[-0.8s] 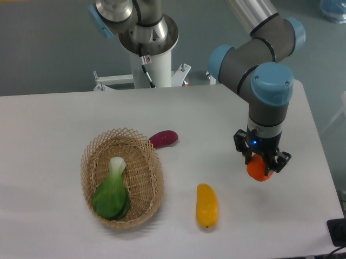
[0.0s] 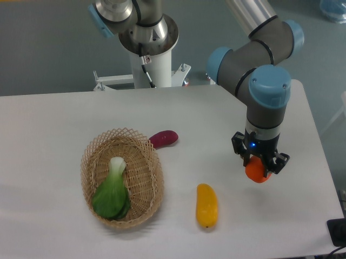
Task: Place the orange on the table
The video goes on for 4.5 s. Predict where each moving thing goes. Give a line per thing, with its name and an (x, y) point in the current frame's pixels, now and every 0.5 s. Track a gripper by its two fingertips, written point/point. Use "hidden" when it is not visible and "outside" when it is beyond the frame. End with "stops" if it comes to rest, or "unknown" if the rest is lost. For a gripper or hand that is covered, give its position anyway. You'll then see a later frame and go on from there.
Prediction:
orange: (258, 170) (253, 172) (244, 171) (233, 168) (227, 165) (219, 161) (216, 159) stops
gripper: (265, 174)/(247, 164) (263, 175)/(244, 166) (252, 179)/(235, 169) (239, 171)/(223, 162) (238, 171)/(218, 159) (244, 173)/(218, 159) (268, 172)/(239, 159) (286, 173)/(255, 159) (284, 170)/(254, 154) (286, 163)/(257, 147)

